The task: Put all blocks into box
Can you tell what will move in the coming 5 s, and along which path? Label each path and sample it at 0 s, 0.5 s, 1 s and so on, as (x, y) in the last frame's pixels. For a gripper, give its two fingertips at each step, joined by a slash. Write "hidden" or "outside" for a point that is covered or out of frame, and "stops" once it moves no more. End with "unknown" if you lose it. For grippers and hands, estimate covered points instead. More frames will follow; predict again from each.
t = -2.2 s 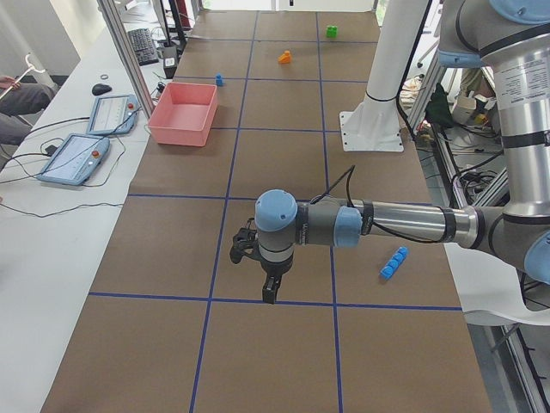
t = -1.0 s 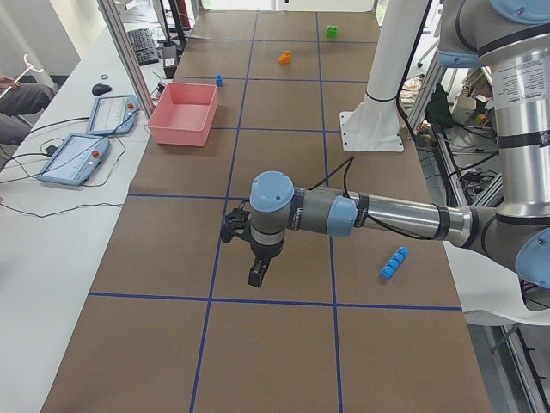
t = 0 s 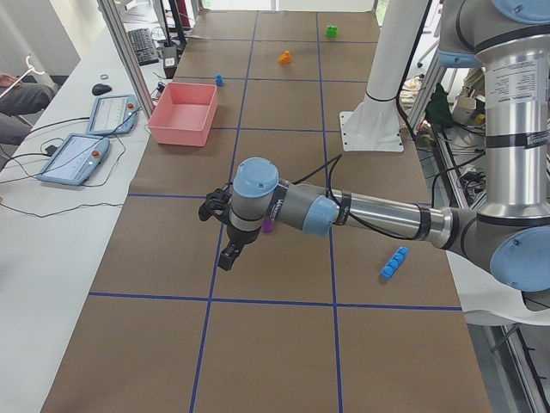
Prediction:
orange block: (284, 58) (284, 58) (284, 58) (284, 58) (284, 58) (284, 58) (284, 58) (277, 58) (258, 56) (238, 54) (219, 65)
robot's right gripper: outside (270, 14)/(265, 8) (282, 40)/(279, 32) (290, 51)/(286, 43) (291, 60)/(286, 51) (291, 61)/(286, 53) (291, 61)/(287, 54) (288, 60)/(286, 57) (275, 54)/(273, 51) (244, 56)/(244, 54) (208, 67)/(209, 64)

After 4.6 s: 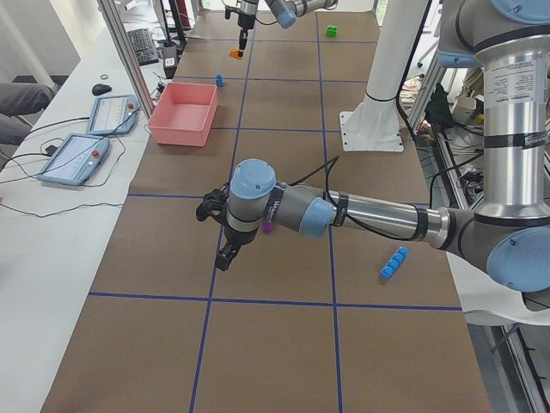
orange block: (236, 54) (216, 67) (197, 79) (196, 89) (200, 97) (203, 103) stops
purple block: (267, 223) (267, 223) (267, 223) (267, 223) (267, 223) (267, 223) (267, 223) (268, 223) (269, 222) (269, 221) (268, 201)
robot's left gripper: (225, 267)/(243, 242) (224, 268)/(242, 243) (222, 266)/(240, 242) (215, 264)/(234, 240) (209, 260)/(229, 238) (223, 234)/(244, 216) (247, 222)/(268, 211) (257, 219)/(279, 211) (256, 218)/(277, 210) (262, 217)/(271, 213) (262, 204)/(270, 201)
robot's right gripper: (241, 57)/(240, 55) (205, 69)/(207, 65) (196, 82)/(198, 78) (202, 92)/(204, 84) (200, 77)/(204, 67) (222, 50)/(222, 41) (249, 33)/(247, 23) (258, 23)/(255, 14) stops

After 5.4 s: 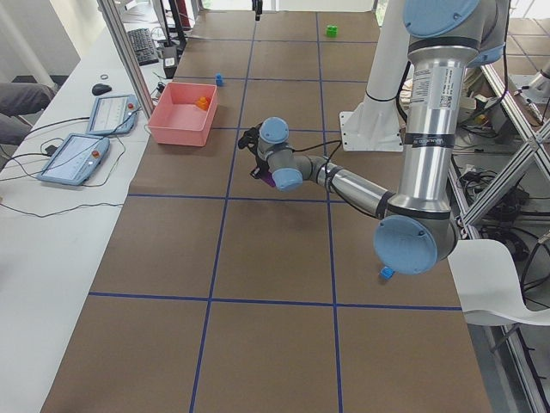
purple block: (266, 177) (245, 133) (224, 122) (202, 115) (180, 108) (182, 112) (186, 114) hidden hidden hidden hidden
robot's left gripper: (259, 176)/(265, 171) (244, 135)/(247, 128) (216, 119)/(218, 112) (186, 106)/(188, 100) (174, 107)/(176, 102) (179, 114)/(180, 109) (182, 118)/(185, 108) (183, 121)/(187, 109) (190, 134)/(199, 122) (212, 153)/(222, 138) (222, 156)/(233, 140)
robot's right gripper: (258, 21)/(255, 11) (258, 21)/(255, 12) (258, 21)/(255, 11) (259, 21)/(255, 11) (259, 21)/(256, 12) (259, 22)/(256, 12) (259, 22)/(256, 12) (258, 25)/(255, 15) (242, 35)/(241, 25) (225, 51)/(225, 42) (212, 74)/(214, 64)

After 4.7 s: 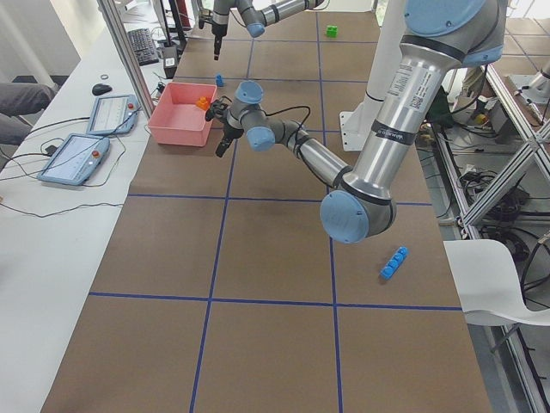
small blue block: (219, 80) (216, 79) (213, 77) (211, 76) (202, 82) (193, 89) (195, 103) (198, 115) stops
robot's left gripper: (219, 156)/(229, 140) (223, 156)/(233, 140) (223, 156)/(234, 141) (223, 157)/(234, 141) (223, 156)/(234, 140) (223, 156)/(234, 141) (223, 156)/(234, 140) (226, 159)/(237, 143) (239, 170)/(249, 153) (264, 214)/(278, 198) (310, 252)/(331, 239)
robot's right gripper: (217, 59)/(219, 50) (213, 80)/(216, 71) (218, 85)/(220, 77) (211, 78)/(212, 75) (190, 73)/(193, 69) (189, 90)/(192, 86) (191, 99)/(198, 91) (189, 84)/(197, 73) (213, 53)/(217, 43) (237, 31)/(238, 22) (244, 25)/(245, 16)

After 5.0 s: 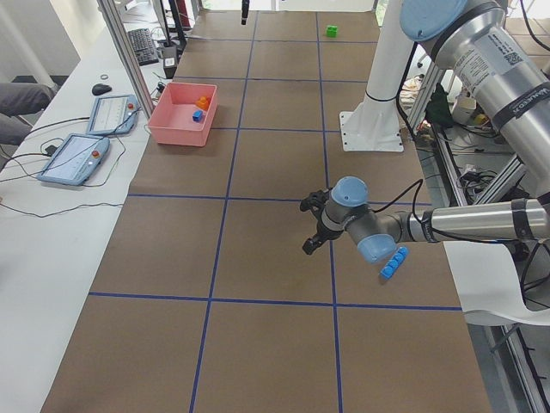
robot's left gripper: (307, 251)/(327, 238) (347, 267)/(365, 247) (364, 271)/(372, 246) (372, 273)/(375, 249) (382, 276)/(382, 253) (392, 277)/(390, 255) (401, 275)/(399, 255) (401, 272)/(400, 258) (402, 266)/(401, 259) (401, 245)/(400, 238) (377, 222)/(378, 214)

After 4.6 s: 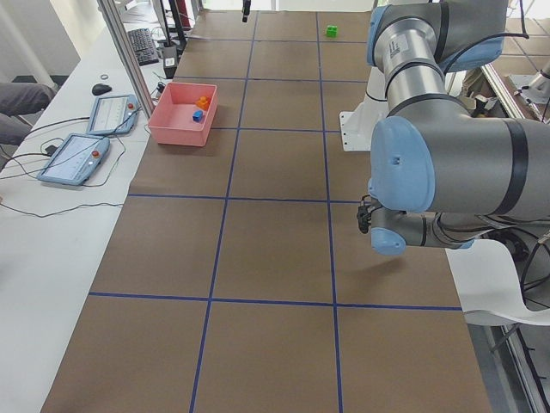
long blue block: hidden hidden hidden (310, 169) (273, 139) (237, 110) (218, 116) (198, 122) (190, 125) stops
robot's left gripper: (400, 243)/(399, 235) (374, 220)/(375, 212) (346, 200)/(348, 193) (311, 174)/(313, 168) (276, 139)/(278, 133) (234, 112)/(235, 107) (203, 101)/(205, 97) (188, 99)/(189, 93) (195, 96)/(198, 82) (220, 107)/(225, 91) (228, 116)/(234, 101)
robot's right gripper: (245, 22)/(245, 14) (249, 17)/(248, 8) (253, 11)/(251, 2) (253, 10)/(252, 2) (258, 11)/(257, 3) (272, 10)/(271, 1) (287, 8)/outside (291, 8)/outside (293, 7)/outside (310, 10)/(308, 2) (323, 15)/(323, 9)

